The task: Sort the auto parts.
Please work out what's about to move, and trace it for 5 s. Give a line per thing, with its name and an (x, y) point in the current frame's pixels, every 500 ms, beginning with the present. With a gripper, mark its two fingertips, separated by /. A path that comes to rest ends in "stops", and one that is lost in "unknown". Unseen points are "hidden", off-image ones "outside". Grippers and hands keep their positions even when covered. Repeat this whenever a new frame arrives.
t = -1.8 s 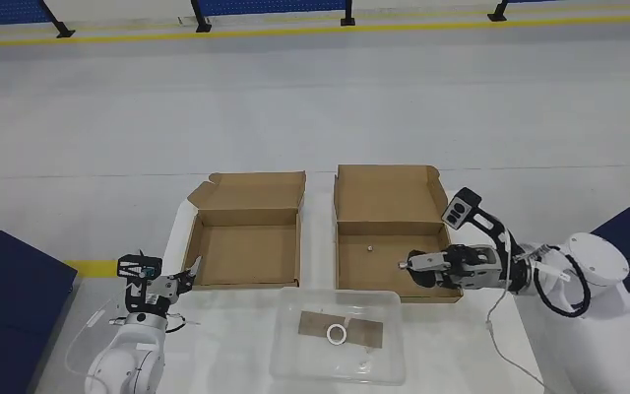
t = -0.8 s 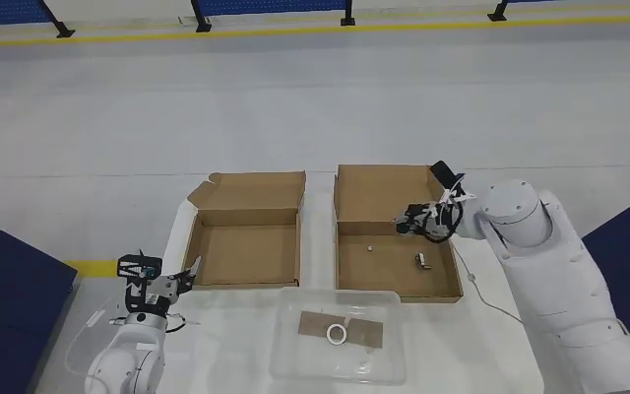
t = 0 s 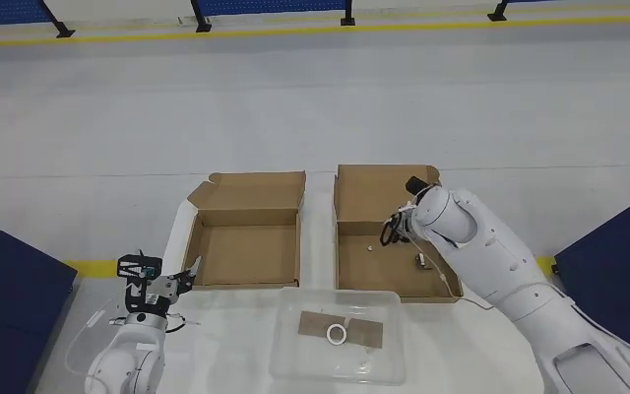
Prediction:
robot's right gripper: (391, 233)/(392, 233) (386, 240)/(387, 241) (393, 249)/(394, 250) (396, 252)/(397, 252) (396, 253)/(397, 253) (387, 247)/(402, 257) (377, 234)/(405, 255) (378, 227)/(412, 261) (410, 244)/(423, 274) (454, 266)/(444, 291) (454, 272)/(444, 295)

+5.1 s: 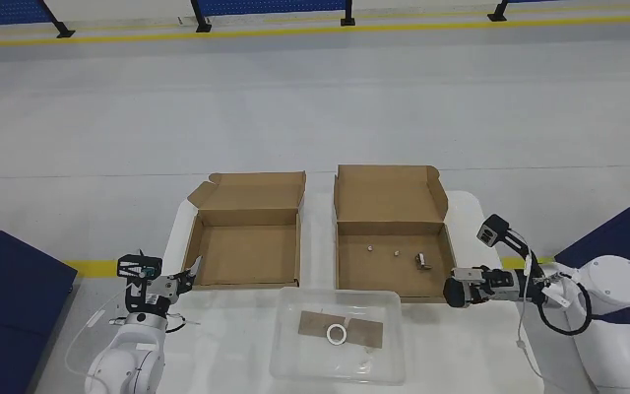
robot's left gripper: (143, 250)/(206, 256) (180, 252)/(236, 279) (204, 252)/(253, 296) (237, 267)/(275, 324) (277, 291)/(302, 360) (290, 299)/(313, 369) (311, 295)/(327, 365) (314, 296)/(330, 366) (327, 301)/(339, 367) (331, 305)/(342, 371) (331, 303)/(343, 365)

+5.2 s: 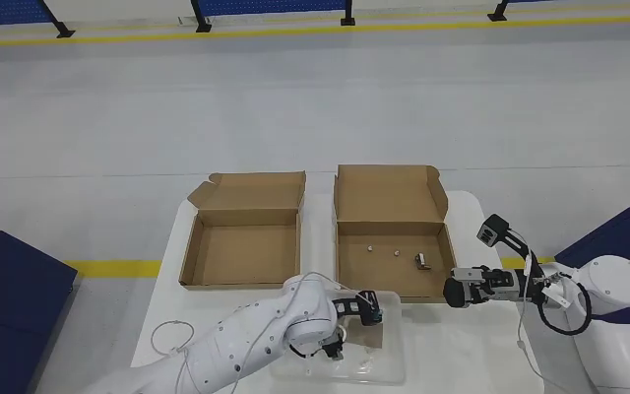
silver metal ring: (337, 334) (337, 334) (337, 334) (337, 334) (337, 334) (337, 334) (337, 334) (342, 335) (348, 333) (353, 328) (355, 325)
robot's left gripper: (329, 304)/(341, 364) (333, 315)/(339, 344) (332, 316)/(338, 338) (333, 319)/(337, 338) (333, 322)/(336, 335) (334, 320)/(337, 334) (336, 328)/(336, 330) (342, 326)/(343, 327) (350, 324)/(351, 326) (363, 314)/(363, 315) (357, 317)/(357, 319)

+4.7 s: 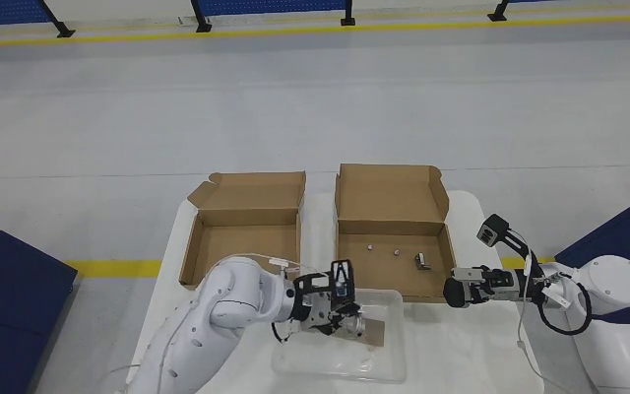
silver metal ring: (355, 326) (356, 319) (345, 299) (330, 293) (314, 290) (300, 286) (279, 281) (226, 268) (202, 267) (234, 276) (254, 275)
robot's left gripper: (359, 314)/(359, 316) (362, 309)/(362, 311) (350, 282)/(350, 285) (342, 284)/(342, 287) (320, 272)/(320, 275) (320, 272)/(320, 275) (287, 259)/(286, 262) (245, 245)/(243, 249) (181, 230)/(179, 234) (264, 249)/(263, 253) (258, 244)/(257, 248)

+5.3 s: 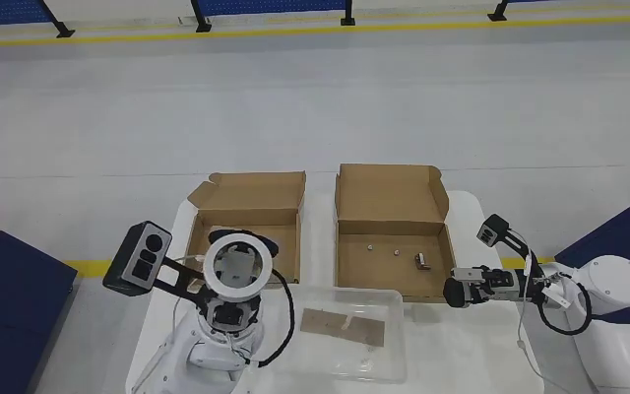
silver metal ring: (237, 267) (226, 261) (245, 268) (248, 265) (253, 255) (266, 218) (266, 213) (260, 211) (263, 211) (257, 216) hidden
robot's left gripper: (249, 238)/(248, 242) (239, 231)/(238, 235) (256, 239)/(255, 243) (249, 236)/(248, 240) (267, 229)/(266, 232) (267, 205)/(268, 206) (269, 200)/(270, 201) (257, 202)/(258, 203) (259, 205)/(260, 206) (251, 212)/(252, 212) (245, 231)/(246, 231)

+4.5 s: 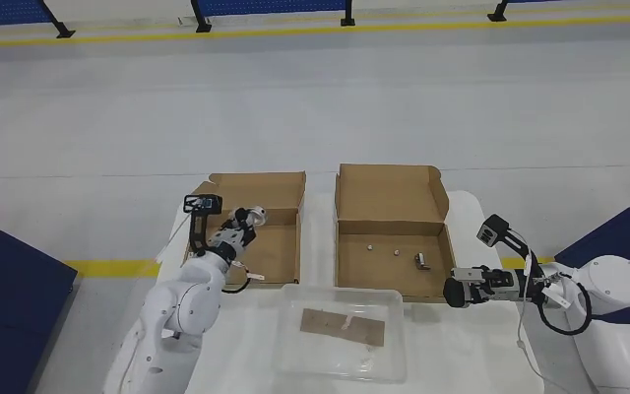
silver metal ring: (257, 216) hidden hidden hidden hidden (252, 248) (255, 254) (256, 255) (258, 255) (258, 255) hidden
robot's left gripper: (251, 212)/(252, 212) (245, 231)/(246, 231) (246, 246)/(248, 246) (246, 247)/(247, 247) (250, 241)/(251, 241) (250, 250)/(251, 250) (250, 256)/(252, 255) (240, 259)/(263, 249) (235, 247)/(278, 227) (248, 245)/(292, 228) (258, 260)/(300, 251)

